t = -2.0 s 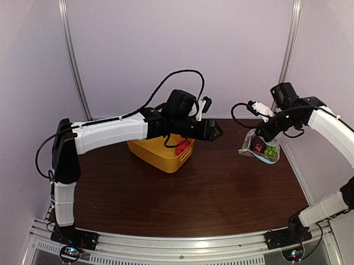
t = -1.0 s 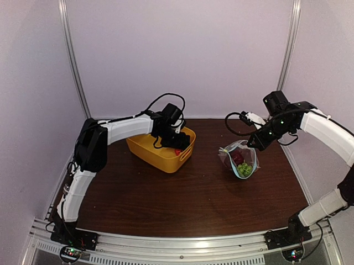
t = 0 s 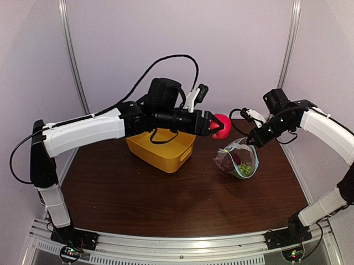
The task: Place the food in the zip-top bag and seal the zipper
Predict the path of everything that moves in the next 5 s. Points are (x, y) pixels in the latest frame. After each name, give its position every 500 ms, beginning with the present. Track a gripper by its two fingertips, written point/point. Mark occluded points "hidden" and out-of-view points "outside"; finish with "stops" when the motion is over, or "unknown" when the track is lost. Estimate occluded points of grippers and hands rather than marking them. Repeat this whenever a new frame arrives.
red apple: (220, 126) (237, 153) (240, 154) (238, 155) (240, 156) (242, 171) (242, 178) (240, 181) stops
clear zip-top bag with blue zipper: (237, 159) (236, 155) (237, 156) (240, 156) (238, 159) (237, 173) (238, 181) (236, 184) stops
green grape bunch: (244, 169) (240, 167) (239, 167) (241, 164) (236, 170) (243, 185) (244, 191) (243, 194) stops
dark purple fruit: (230, 162) (228, 158) (229, 160) (239, 157) (236, 161) (228, 177) (226, 186) (224, 189) stops
robot's left gripper: (210, 126)/(222, 127) (229, 157)/(240, 156) (230, 160)/(242, 155) (234, 156)/(246, 148) (229, 151)/(245, 143) (203, 148)/(214, 161) (209, 176)/(211, 187) (216, 169)/(218, 179) (213, 173)/(214, 181) (215, 176)/(216, 182) (218, 179)/(218, 180)
robot's right gripper: (248, 143)/(248, 143) (244, 139)/(244, 139) (242, 139)/(242, 139) (241, 144)/(241, 144) (244, 141)/(244, 141) (248, 156)/(248, 156) (247, 165)/(247, 165) (246, 167)/(246, 167) stops

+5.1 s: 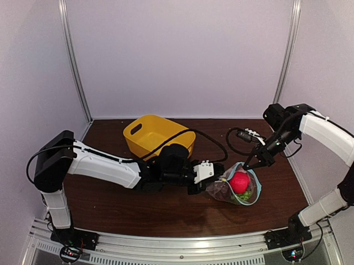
red apple: (239, 183) (234, 188) (226, 201) (229, 192) (230, 182) (228, 178) (226, 179) (225, 179) (223, 179) (223, 178) (222, 174)
clear zip-top bag with blue zipper: (235, 184) (229, 191) (220, 200) (222, 194) (222, 187) (220, 185) (219, 186) (217, 186) (216, 185) (215, 184) (214, 180)
green grape bunch: (242, 194) (228, 201) (209, 212) (216, 206) (223, 199) (224, 196) (223, 196) (222, 196) (221, 196) (220, 195) (222, 190)
dark purple fruit: (222, 189) (214, 191) (204, 193) (208, 190) (209, 188) (209, 189) (208, 190) (206, 190) (205, 189) (204, 188) (204, 185)
robot's left gripper: (218, 179)/(218, 180) (215, 168)/(215, 168) (217, 180)/(217, 180) (218, 173)/(218, 173) (218, 168)/(218, 168) (218, 167)/(218, 167) (217, 169)/(217, 169) (215, 170)/(215, 170) (214, 169)/(214, 169) (212, 168)/(212, 168) (195, 158)/(195, 158)
robot's right gripper: (244, 169)/(244, 169) (251, 167)/(252, 165) (244, 163)/(244, 155) (230, 160)/(229, 152) (226, 169)/(225, 160) (223, 166)/(223, 161) (222, 167)/(222, 163) (221, 170)/(221, 165) (220, 168)/(220, 167) (220, 167)/(220, 167) (226, 163)/(226, 163)

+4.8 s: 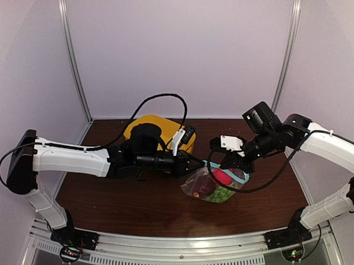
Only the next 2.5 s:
red apple: (222, 177) (222, 170) (225, 167) (229, 165) (231, 183) (234, 201)
clear zip-top bag with blue zipper: (214, 182) (214, 177) (218, 175) (223, 173) (228, 184) (233, 196)
green grape bunch: (220, 193) (223, 187) (228, 184) (233, 182) (240, 188) (248, 195)
dark purple fruit: (204, 187) (205, 183) (209, 181) (214, 178) (223, 182) (232, 186)
robot's left gripper: (203, 163)/(203, 163) (192, 160)/(192, 160) (190, 160)/(190, 160) (202, 158)/(202, 158) (205, 166)/(209, 169) (186, 137)/(201, 149)
robot's right gripper: (222, 166)/(222, 166) (234, 164)/(234, 164) (245, 164)/(245, 163) (253, 163)/(253, 162) (260, 173)/(261, 167) (261, 154)/(274, 135)

